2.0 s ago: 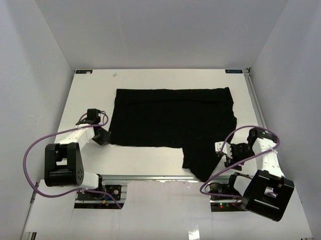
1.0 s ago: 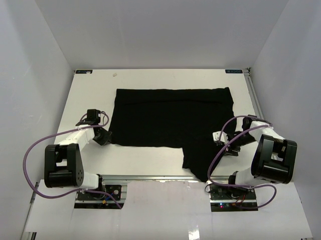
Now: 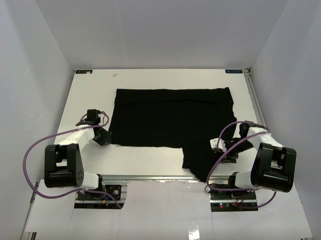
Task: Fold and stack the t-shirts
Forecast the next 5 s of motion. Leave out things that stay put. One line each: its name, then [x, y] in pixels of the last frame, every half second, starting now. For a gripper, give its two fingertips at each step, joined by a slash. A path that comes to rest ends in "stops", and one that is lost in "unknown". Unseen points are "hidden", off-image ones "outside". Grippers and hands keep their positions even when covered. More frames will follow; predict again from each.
black t-shirt: [177, 123] [177, 123] [177, 123] [177, 122] [174, 117] [174, 107] [174, 104] [176, 104] [176, 104] [174, 111] [174, 109]
robot's left gripper: [110, 143]/[111, 142] [110, 144]/[111, 143] [110, 144]/[111, 143] [109, 142]/[110, 141] [105, 122]/[105, 121] [101, 101]/[102, 101] [106, 89]/[107, 89] [106, 91]/[106, 91] [104, 106]/[104, 105] [104, 122]/[105, 121] [106, 119]/[106, 118]
robot's right gripper: [222, 162]/[219, 153] [221, 160]/[219, 151] [220, 158]/[219, 154] [221, 142]/[221, 142] [221, 124]/[221, 124] [231, 101]/[232, 101] [233, 91]/[233, 91] [232, 92]/[232, 92] [234, 96]/[234, 96] [228, 115]/[229, 115] [230, 108]/[230, 108]

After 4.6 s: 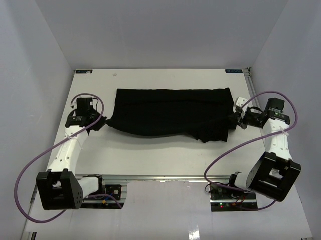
black t-shirt: [174, 113] [175, 108] [175, 106] [175, 105] [176, 104] [178, 102] stops
robot's left gripper: [105, 123]/[105, 122] [106, 117]/[107, 116] [109, 107]/[110, 106] [112, 105]/[112, 104] [112, 103]/[113, 102] [113, 102]/[113, 101] [113, 101]/[113, 100] [112, 99]/[113, 98] [116, 95]/[117, 94] [116, 98]/[116, 98] [115, 98]/[116, 98]
robot's right gripper: [228, 117]/[228, 117] [229, 106]/[229, 106] [226, 92]/[226, 92] [223, 90]/[223, 90] [224, 90]/[224, 90] [224, 82]/[224, 82] [219, 82]/[219, 82] stops

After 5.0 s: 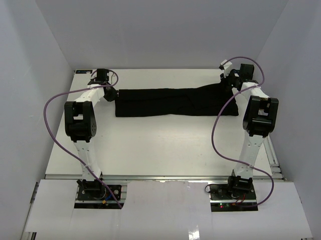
robot's left gripper: [115, 98]/[116, 98] [115, 99]/[116, 98] [114, 98]/[117, 95] [109, 94]/[121, 86] [110, 103]/[123, 96] [113, 108]/[125, 102] [117, 106]/[128, 101] [123, 105]/[127, 104] [124, 105]/[125, 105] [122, 96]/[123, 96] [141, 93]/[142, 93]
robot's right gripper: [221, 83]/[221, 83] [222, 84]/[223, 83] [222, 82]/[226, 79] [215, 92]/[218, 88] [218, 96]/[220, 93] [221, 100]/[224, 96] [222, 102]/[225, 99] [225, 103]/[228, 100] [226, 104]/[229, 101] [226, 105]/[229, 102] [227, 107]/[230, 104]

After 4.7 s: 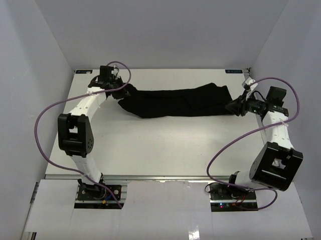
black t-shirt: [178, 101] [182, 102] [185, 102] [182, 102] [178, 102] [177, 102] [175, 102] stops
robot's left gripper: [129, 96]/[130, 95] [148, 94]/[149, 94] [154, 99]/[155, 99] [133, 99]/[134, 99] [126, 109]/[127, 109] [124, 112]/[125, 112] [119, 102]/[121, 102] [111, 103]/[120, 100] [102, 102]/[116, 95] [102, 108]/[116, 100] [104, 110]/[118, 102]
robot's right gripper: [226, 106]/[229, 103] [227, 108]/[230, 105] [228, 109]/[231, 106] [231, 103]/[236, 101] [226, 92]/[234, 92] [223, 94]/[232, 94] [223, 93]/[232, 94] [223, 94]/[232, 94] [220, 92]/[232, 92] [217, 94]/[229, 94] [219, 95]/[231, 93]

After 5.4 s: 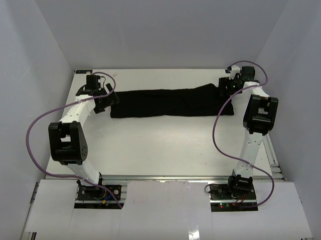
black t-shirt: [173, 102] [173, 102] [173, 102] [173, 102] [173, 102] [172, 102] [171, 103] [173, 101] [170, 100] [163, 101] [159, 101]
robot's left gripper: [105, 110]/[118, 102] [105, 109]/[118, 102] [105, 110]/[119, 102] [105, 110]/[119, 102] [106, 110]/[119, 102] [105, 109]/[119, 101] [106, 107]/[119, 99] [135, 102]/[147, 97] [166, 97]/[174, 93] [150, 92]/[160, 90] [133, 104]/[146, 102]
robot's right gripper: [217, 93]/[230, 91] [217, 93]/[229, 92] [218, 92]/[229, 93] [215, 92]/[225, 93] [214, 93]/[224, 93] [214, 96]/[217, 96] [214, 96]/[214, 96] [211, 86]/[212, 86] [202, 84]/[203, 84] [190, 82]/[191, 82] [179, 87]/[180, 87]

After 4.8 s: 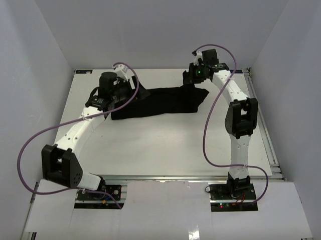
black t-shirt: [160, 101] [156, 102] [154, 102] [154, 102] [154, 102] [154, 102] [153, 102] stops
robot's left gripper: [138, 96]/[150, 94] [130, 108]/[142, 105] [127, 113]/[139, 109] [125, 115]/[138, 111] stops
robot's right gripper: [185, 82]/[186, 82] [174, 92]/[175, 92] [170, 92]/[171, 92] [156, 90]/[165, 89] [169, 84]/[173, 81] [167, 100]/[168, 98] [160, 99]/[161, 98] [166, 94]/[169, 90] [171, 116]/[170, 104] [163, 112]/[163, 104] [160, 107]/[160, 107]

